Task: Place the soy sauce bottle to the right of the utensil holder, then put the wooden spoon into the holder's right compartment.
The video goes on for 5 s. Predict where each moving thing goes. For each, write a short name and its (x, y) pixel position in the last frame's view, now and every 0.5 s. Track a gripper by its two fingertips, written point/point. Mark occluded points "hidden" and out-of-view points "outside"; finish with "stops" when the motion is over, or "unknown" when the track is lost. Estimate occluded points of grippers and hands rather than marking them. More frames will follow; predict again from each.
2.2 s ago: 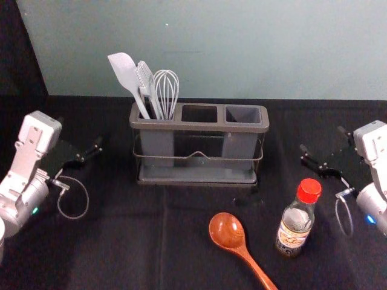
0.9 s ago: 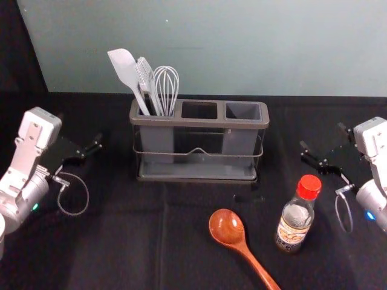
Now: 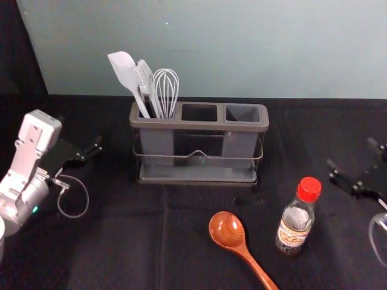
soy sauce bottle with red cap: (297, 218) (297, 218) (297, 218) (297, 218) (297, 218) (297, 218) (297, 218) (297, 218) (298, 217) (301, 206) (308, 177)
robot's right gripper: (329, 164)/(367, 143) (356, 175)/outside (332, 172)/(371, 149) (298, 186)/(333, 161) (282, 200)/(316, 175) (281, 198)/(315, 174) (280, 196)/(314, 172) (283, 193)/(314, 172) (288, 190)/(304, 179) (295, 182)/(308, 172) (302, 152)/(315, 143)

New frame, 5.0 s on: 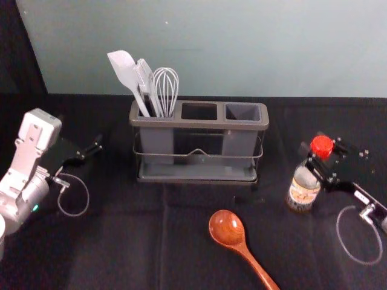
soy sauce bottle with red cap: (308, 175) (301, 153) (287, 145) (282, 142) stops
robot's right gripper: (302, 150)/(315, 141) (297, 128)/(308, 120) (280, 119)/(291, 112) (276, 115)/(287, 108) (281, 97)/(306, 84) (277, 110)/(310, 89) (243, 174)/(273, 146) (229, 202)/(258, 173) (229, 202)/(258, 172) (221, 228)/(248, 198) (218, 242)/(246, 213)

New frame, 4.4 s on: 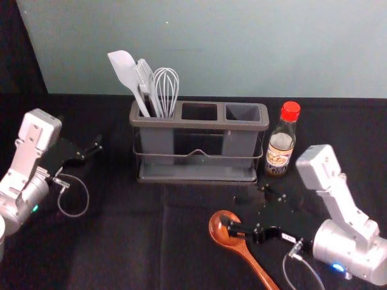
wooden spoon: (240, 248) (240, 248) (240, 248) (241, 248) (241, 248) (240, 248) (239, 248) (239, 248) (239, 248) (240, 248) (254, 236)
robot's right gripper: (223, 222)/(249, 192) (219, 241)/(246, 212) (214, 249)/(242, 221) (213, 249)/(242, 222) (211, 246)/(241, 221) (212, 244)/(242, 218) (211, 247)/(239, 221) (208, 248)/(236, 221) (207, 245)/(235, 219) (210, 243)/(233, 221) (225, 233)/(249, 211)

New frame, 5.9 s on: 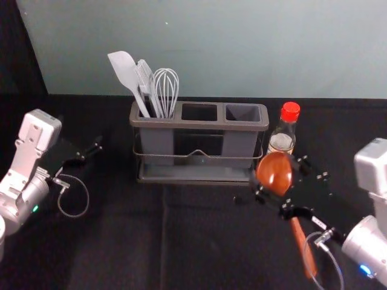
wooden spoon: (287, 204) (289, 200) (296, 185) (307, 117) (275, 68) (253, 51) (238, 54) (234, 73) (234, 94) (238, 105) (240, 109)
robot's right gripper: (252, 183)/(283, 160) (257, 178)/(288, 155) (263, 165)/(295, 142) (277, 97)/(316, 71) (245, 50)/(282, 21) (222, 32)/(256, 4) (210, 31)/(244, 7) (205, 52)/(238, 29) (207, 73)/(238, 50) (213, 84)/(244, 62) (217, 88)/(250, 66)

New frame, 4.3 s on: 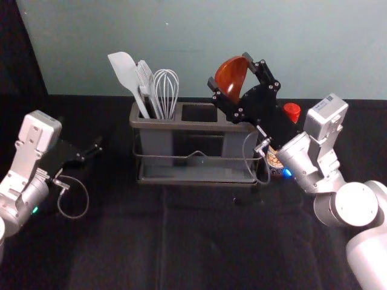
wooden spoon: (236, 103) (240, 107) (236, 113) (235, 115) stops
robot's right gripper: (210, 80)/(241, 58) (217, 87)/(248, 66) (217, 86)/(255, 60) (226, 77)/(268, 51) (240, 127)/(281, 100) (260, 179)/(301, 155) (261, 194)/(301, 171) (286, 187)/(326, 168) (308, 163)/(346, 147) (304, 136)/(340, 122) (301, 118)/(337, 104)

